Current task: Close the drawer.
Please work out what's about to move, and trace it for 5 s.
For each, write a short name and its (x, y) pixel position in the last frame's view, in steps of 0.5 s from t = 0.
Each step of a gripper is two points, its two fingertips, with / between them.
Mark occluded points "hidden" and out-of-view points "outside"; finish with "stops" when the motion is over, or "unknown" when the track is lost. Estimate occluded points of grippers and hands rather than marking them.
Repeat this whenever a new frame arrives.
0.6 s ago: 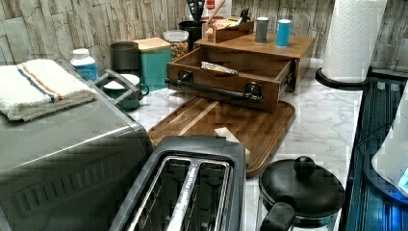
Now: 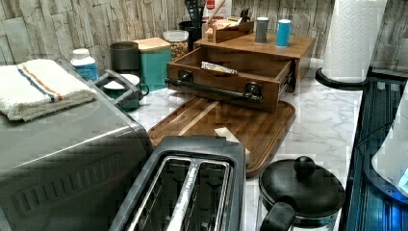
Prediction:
wooden drawer with black handle: (232, 78) (232, 78) (232, 78) (232, 78) (232, 78) (233, 77) (235, 75) (241, 70) (249, 63) (254, 58) (254, 58)
robot gripper: (194, 22)/(197, 22) (185, 43)/(189, 43) (177, 64)/(181, 64) (189, 93)/(194, 93) (208, 109)/(214, 109) (210, 105)/(215, 105) (211, 101)/(216, 101) (217, 93)/(222, 93) (227, 83)/(231, 83) (233, 77)/(237, 77) (233, 77)/(237, 77)

